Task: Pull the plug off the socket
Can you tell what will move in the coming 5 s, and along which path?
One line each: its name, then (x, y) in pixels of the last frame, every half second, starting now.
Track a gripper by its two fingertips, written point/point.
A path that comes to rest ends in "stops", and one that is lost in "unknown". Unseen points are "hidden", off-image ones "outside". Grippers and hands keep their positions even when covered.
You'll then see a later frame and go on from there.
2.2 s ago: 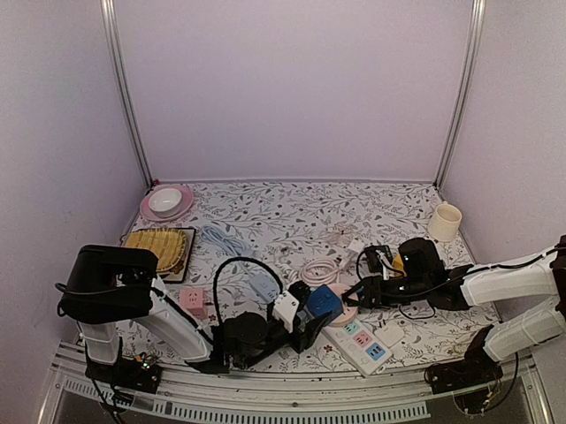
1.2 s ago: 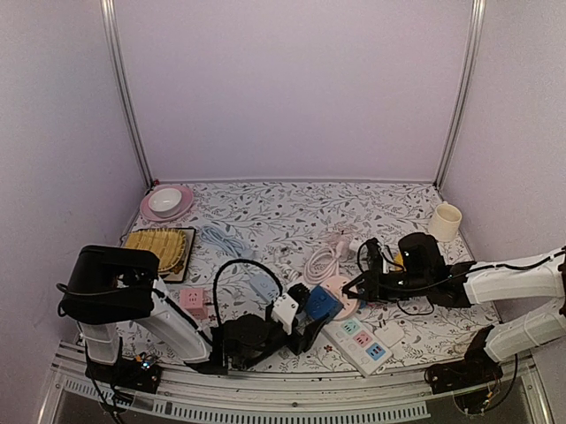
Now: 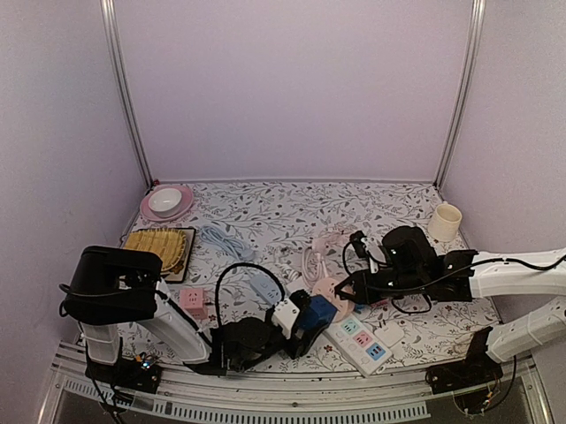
dark blue cube plug adapter: (317, 314) (318, 310) (314, 313) (306, 312) (302, 313) (302, 313) (302, 313) (302, 313) (302, 313) (306, 314) (314, 315)
round pink socket with cord: (333, 299) (336, 296) (331, 299) (327, 296) (346, 280) (329, 266) (311, 247) (308, 244) (308, 249) stops
robot's left gripper: (307, 304)/(325, 322) (309, 301)/(328, 320) (303, 305)/(321, 324) (297, 305)/(315, 323) (293, 305)/(312, 323) (293, 306)/(311, 324) (293, 305)/(311, 324) (293, 305)/(311, 323) (293, 305)/(311, 324) (296, 306)/(314, 324) (304, 306)/(322, 325)
robot's right gripper: (336, 291)/(343, 289) (346, 284)/(354, 281) (333, 291)/(341, 288) (327, 288)/(336, 284) (350, 276)/(358, 274) (331, 253)/(339, 252) (315, 237)/(322, 238) (300, 232)/(314, 235) (307, 227)/(329, 229) (338, 259)/(362, 257) (374, 263)/(402, 262)

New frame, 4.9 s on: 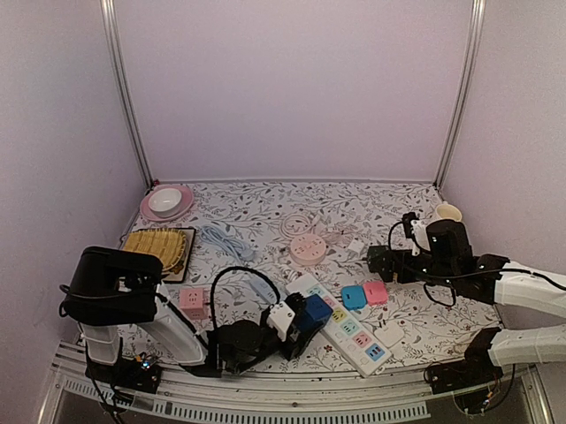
dark blue cube plug adapter: (313, 314) (320, 323) (318, 329) (304, 333) (301, 334) (297, 333) stops
robot's left gripper: (303, 305)/(321, 324) (310, 304)/(329, 322) (306, 322)/(326, 339) (293, 327)/(312, 345) (278, 325)/(302, 347) (270, 322)/(294, 343) (260, 315)/(285, 335) (221, 272)/(254, 281) (124, 230)/(150, 215) (116, 221)/(146, 214) (123, 239)/(153, 238)
robot's right gripper: (372, 261)/(399, 259) (378, 270)/(406, 267) stops

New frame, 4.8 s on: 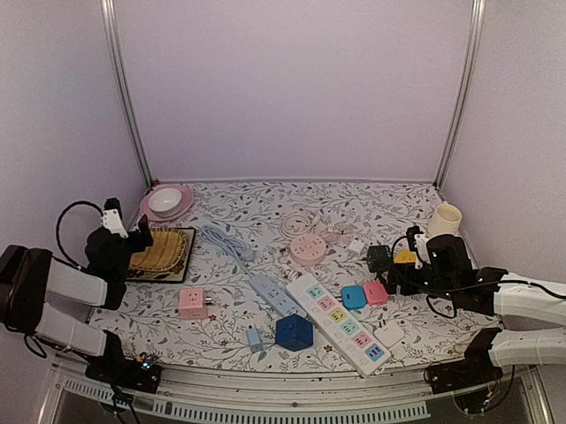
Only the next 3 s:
robot's left gripper: (115, 222)/(145, 218) (126, 216)/(157, 217) (132, 216)/(162, 219) stops
robot's right gripper: (378, 273)/(406, 271) (383, 267)/(413, 266) (421, 219)/(454, 224) (437, 217)/(468, 224) (440, 215)/(471, 220) stops

